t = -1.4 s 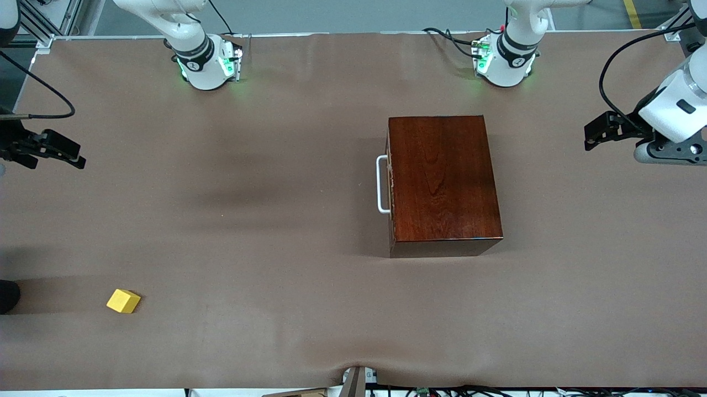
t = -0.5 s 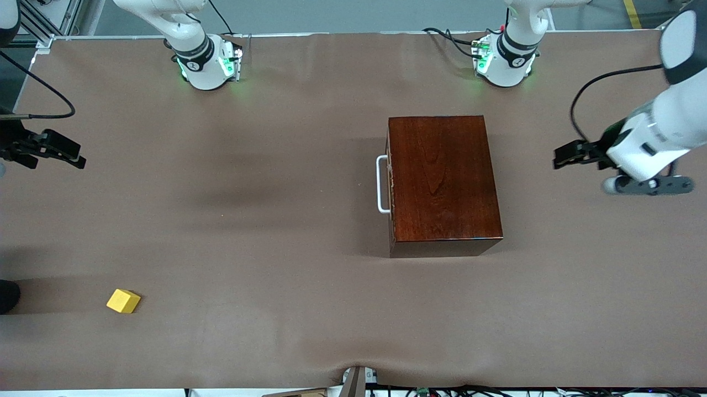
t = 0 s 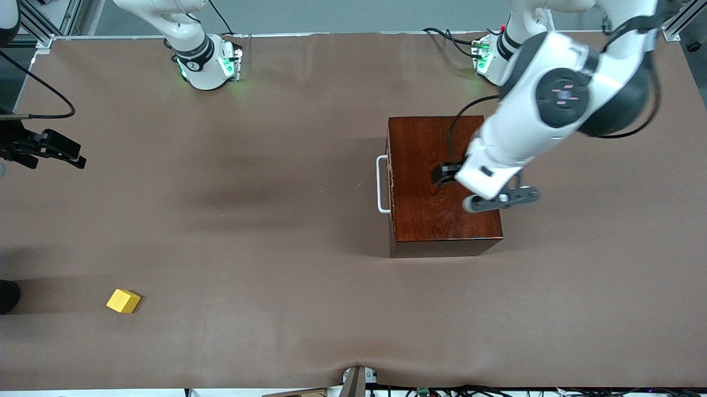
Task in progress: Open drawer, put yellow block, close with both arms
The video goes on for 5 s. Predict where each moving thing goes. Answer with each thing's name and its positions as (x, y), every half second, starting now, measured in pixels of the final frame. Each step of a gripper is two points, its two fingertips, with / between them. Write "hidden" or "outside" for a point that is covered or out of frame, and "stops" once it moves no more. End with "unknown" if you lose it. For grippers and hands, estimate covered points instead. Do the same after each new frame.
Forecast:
wooden drawer with white handle: (435, 184) (435, 184) (435, 184) (435, 184) (434, 184) (433, 184) (428, 184) (420, 184) (393, 185) (379, 185) (378, 185)
robot's left gripper: (440, 183)/(478, 177) (366, 193)/(400, 186) (345, 199)/(378, 194) (352, 194)/(383, 192) (352, 189)/(383, 187) (349, 186)/(379, 184) (338, 188)/(369, 185) (332, 190)/(363, 185) (298, 185)/(329, 185) (284, 184)/(316, 185) (297, 189)/(334, 187)
robot's right gripper: (38, 164)/(82, 164) (38, 164)/(83, 164) (38, 164)/(82, 164) (38, 164)/(83, 164) (38, 164)/(83, 164) (38, 164)/(83, 164) (38, 164)/(83, 164) (37, 165)/(82, 165) (9, 182)/(55, 185) outside/(34, 251) (45, 272)/(75, 287)

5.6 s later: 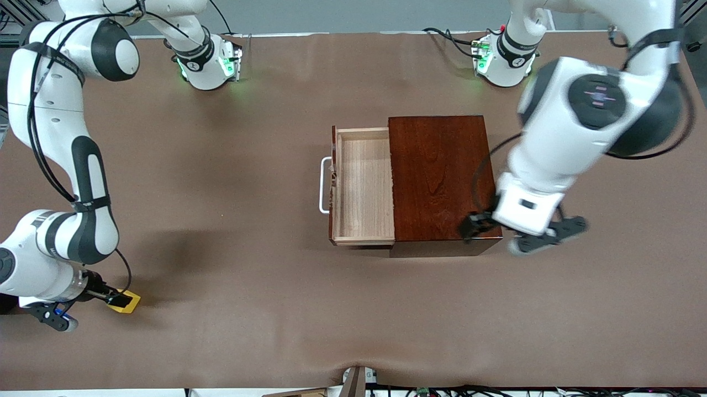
yellow block: (124, 301) (123, 300) (93, 271) (64, 242) (79, 211) (221, 175) (332, 168) (351, 185) (353, 193) (355, 202) (356, 203)
robot's left gripper: (466, 241)/(504, 228) (566, 214)/(608, 209) (578, 167)/(623, 167) (579, 162)/(624, 166) (579, 162)/(624, 166) (579, 162)/(624, 166) (578, 163)/(623, 166) (575, 165)/(620, 168) (572, 167)/(616, 168) (560, 173)/(601, 167) (512, 178)/(547, 162)
robot's right gripper: (102, 286)/(127, 300) (109, 292)/(132, 306) (113, 299)/(127, 306) (58, 271)/(78, 277) (58, 201)/(84, 203) (210, 165)/(235, 165) (323, 161)/(345, 162) (340, 206)/(359, 206) (344, 218)/(363, 218) (349, 209)/(368, 209) (347, 203)/(367, 203)

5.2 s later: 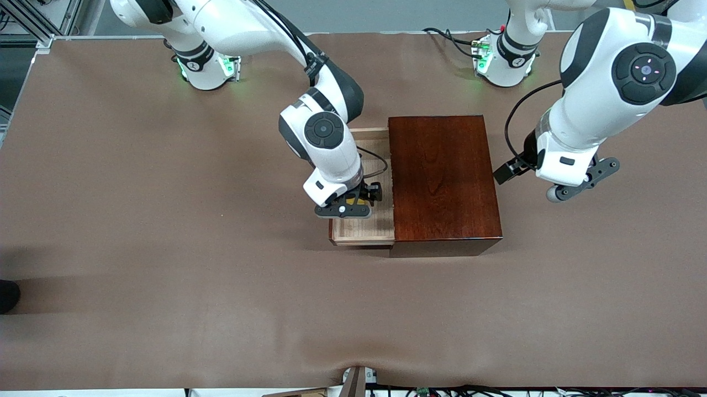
wooden drawer with white handle: (378, 185) (378, 185) (378, 185) (378, 185) (378, 185) (380, 185) (383, 185) (399, 185) (419, 184) (429, 184) (432, 184)
robot's left gripper: (501, 180)/(534, 161) (477, 195)/(501, 167) (391, 209)/(401, 176) (326, 192)/(328, 161) (324, 194)/(323, 164) (323, 196)/(326, 167) (326, 194)/(330, 166) (343, 195)/(345, 166) (364, 198)/(363, 168) (386, 203)/(383, 172) (380, 198)/(378, 167)
robot's right gripper: (343, 202)/(371, 202) (305, 192)/(342, 194) (150, 215)/(191, 216) (41, 211)/(83, 211) (35, 185)/(77, 184) (36, 177)/(81, 175) stops

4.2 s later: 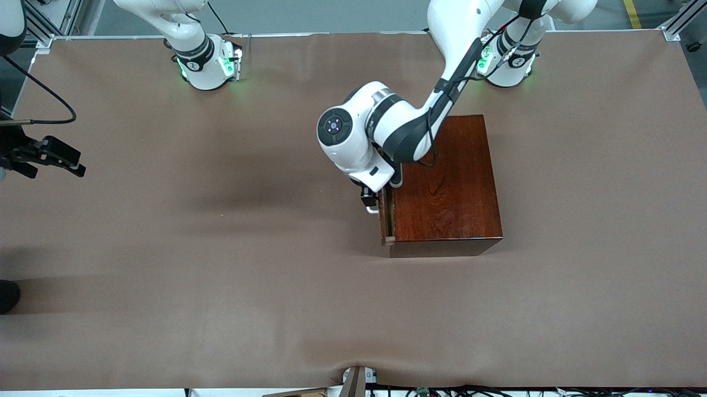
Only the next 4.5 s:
robot's left gripper: (374, 198)/(373, 168) (386, 202)/(383, 172) (385, 197)/(382, 166) (511, 242)/(497, 203) (603, 244)/(595, 201) (631, 194)/(641, 157) (586, 160)/(620, 140) (590, 140)/(633, 133) (596, 135)/(642, 137) (597, 135)/(644, 137)

